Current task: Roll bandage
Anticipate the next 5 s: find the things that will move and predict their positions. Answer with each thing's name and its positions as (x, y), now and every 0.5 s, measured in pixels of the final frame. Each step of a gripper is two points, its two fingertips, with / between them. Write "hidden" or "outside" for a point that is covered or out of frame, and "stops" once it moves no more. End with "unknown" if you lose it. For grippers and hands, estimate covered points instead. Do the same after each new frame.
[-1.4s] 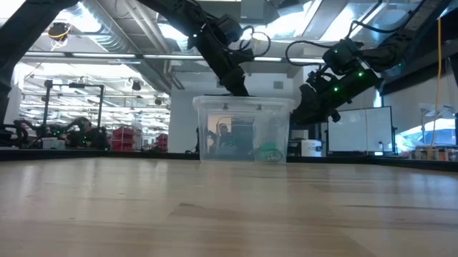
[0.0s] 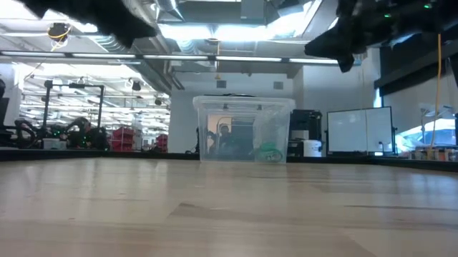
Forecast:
robot's left gripper: (157, 31)/(157, 31) (130, 55)/(130, 55) (114, 47)/(114, 47) (120, 65)/(120, 65) stops
robot's right gripper: (304, 48)/(304, 52) (338, 43)/(338, 44) (355, 46)/(355, 47) (357, 52)/(356, 53) (353, 67)/(353, 68) (375, 47)/(374, 48) (372, 42)/(371, 43) (364, 62)/(363, 63) (369, 57)/(368, 58) (365, 61)/(365, 61) (365, 60)/(365, 61)

